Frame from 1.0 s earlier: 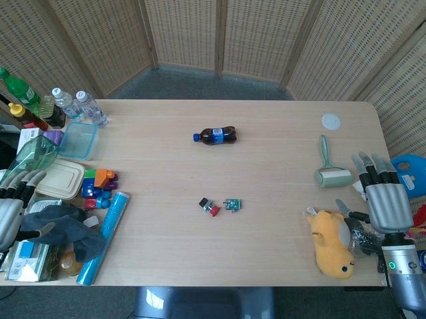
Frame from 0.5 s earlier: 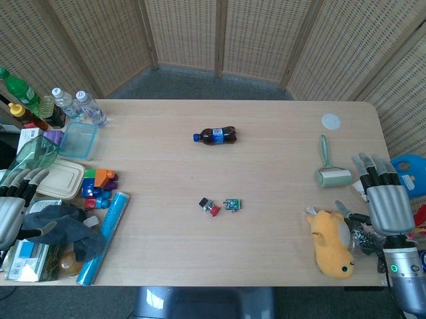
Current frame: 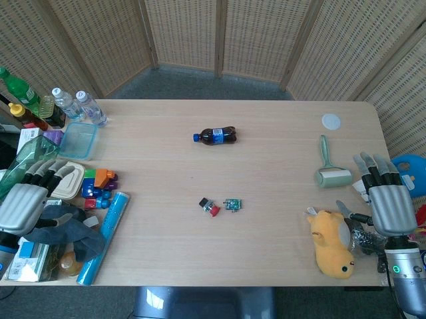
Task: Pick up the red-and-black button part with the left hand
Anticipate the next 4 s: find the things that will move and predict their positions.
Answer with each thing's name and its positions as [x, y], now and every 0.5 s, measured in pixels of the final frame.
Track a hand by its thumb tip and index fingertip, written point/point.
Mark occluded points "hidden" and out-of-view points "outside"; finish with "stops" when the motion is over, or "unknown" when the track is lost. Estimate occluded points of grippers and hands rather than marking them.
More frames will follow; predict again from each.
red-and-black button part: [209, 207] [209, 207] [209, 207] [209, 207] [209, 207] [209, 208] [206, 211] [206, 211] [196, 191]
left robot hand: [71, 215]/[73, 167] [115, 209]/[122, 177] [154, 206]/[165, 182] [180, 211]/[194, 188] [196, 217]/[211, 194] [202, 219]/[214, 201] [199, 219]/[208, 205] [200, 218]/[208, 206] [191, 199]/[196, 187]
right robot hand: [337, 201]/[355, 156] [341, 203]/[359, 157] [346, 204]/[366, 158] [353, 207]/[375, 161] [359, 209]/[383, 163] [366, 211]/[392, 165] [368, 212]/[395, 166] [369, 213]/[395, 167] [361, 213]/[387, 167]

